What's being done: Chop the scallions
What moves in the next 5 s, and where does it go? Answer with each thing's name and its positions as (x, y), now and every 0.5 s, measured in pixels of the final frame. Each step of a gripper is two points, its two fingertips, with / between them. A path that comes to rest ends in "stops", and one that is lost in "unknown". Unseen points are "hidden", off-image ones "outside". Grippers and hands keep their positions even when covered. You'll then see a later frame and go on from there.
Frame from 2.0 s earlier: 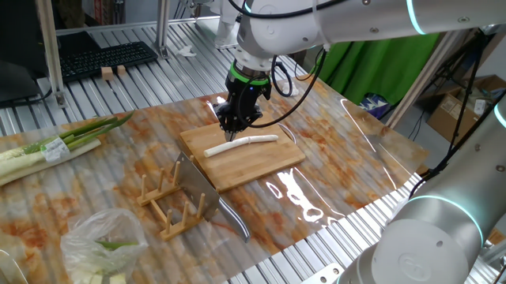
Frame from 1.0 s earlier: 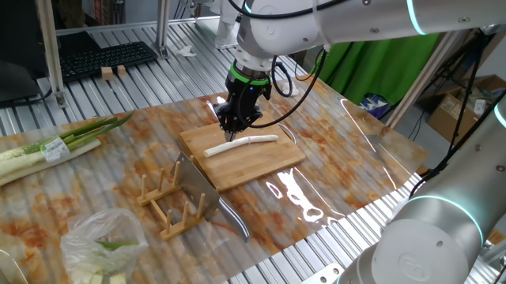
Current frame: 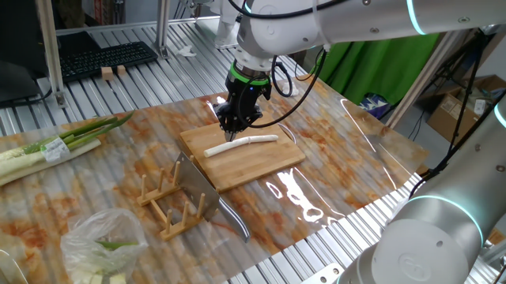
gripper: (228, 139)/(228, 139) (228, 139)/(228, 139) (229, 139)/(229, 139) (229, 140)/(229, 140) (227, 141)/(227, 141) (221, 147)/(221, 147) (213, 154)/(217, 153) (207, 161)/(214, 161) (204, 169)/(211, 168) (199, 175)/(210, 174) (199, 176)/(209, 175)

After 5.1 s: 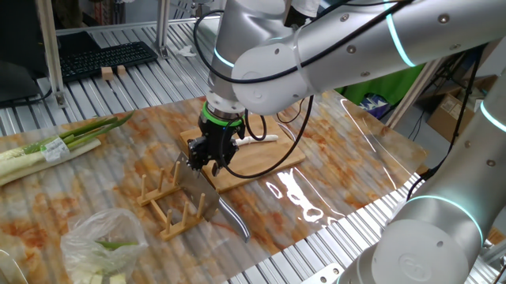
gripper: (199, 176)/(209, 175) (199, 176)/(209, 175) (199, 176)/(209, 175) (199, 176)/(209, 175) (199, 176)/(209, 176) (200, 176)/(208, 175) (197, 176)/(211, 175) (197, 176)/(212, 175) (198, 186)/(209, 185) (198, 189)/(205, 188) (196, 191)/(203, 190)

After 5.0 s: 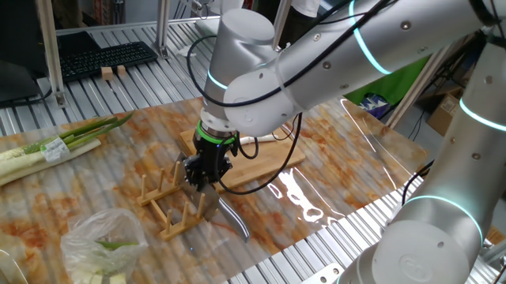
steel cleaver: (208, 195) (208, 195) (207, 196) (206, 196) (205, 196) (205, 197) (204, 198) (203, 195) (204, 184) (205, 172) (207, 163)
gripper: (196, 191)/(203, 190) (195, 193)/(202, 192) (194, 195)/(201, 194) (193, 196)/(200, 195) (192, 197)/(199, 196) (195, 197)/(196, 197) (195, 195)/(196, 195) (196, 191)/(196, 191) (197, 181)/(197, 181) (198, 171)/(198, 171) (201, 162)/(201, 162)

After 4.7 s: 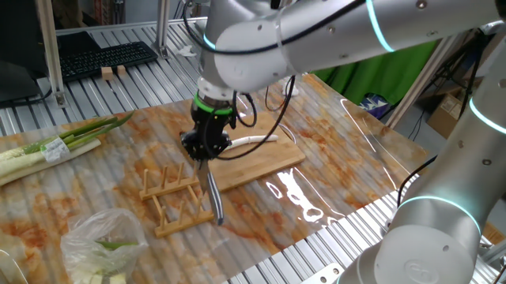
steel cleaver: (205, 170) (208, 158) (213, 146) (219, 137) (223, 134) (223, 134) (221, 136) (222, 139) (223, 141) (224, 144) (221, 150)
gripper: (199, 168)/(199, 168) (202, 158)/(202, 158) (204, 144)/(204, 144) (210, 135)/(210, 135) (213, 132)/(214, 132) (213, 132)/(213, 132) (210, 134)/(210, 134) (211, 138)/(211, 138) (213, 140)/(213, 140) (213, 142)/(213, 142) (211, 152)/(211, 152)

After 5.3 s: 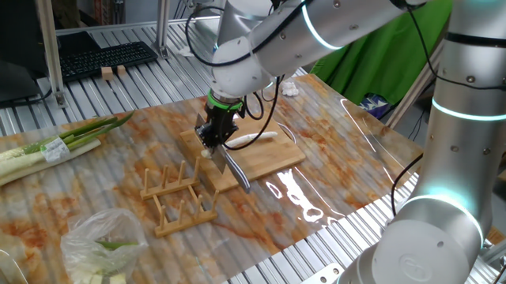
steel cleaver: (220, 154) (222, 153) (225, 152) (228, 150) (231, 146) (233, 146) (231, 148) (228, 152) (229, 151) (233, 147) (237, 146)
gripper: (211, 152)/(211, 152) (212, 152)/(213, 152) (216, 151)/(216, 151) (218, 148)/(218, 148) (220, 144)/(220, 144) (221, 143)/(221, 143) (220, 146)/(220, 146) (217, 151)/(217, 151) (218, 151)/(218, 151) (221, 148)/(221, 148) (225, 145)/(226, 145)

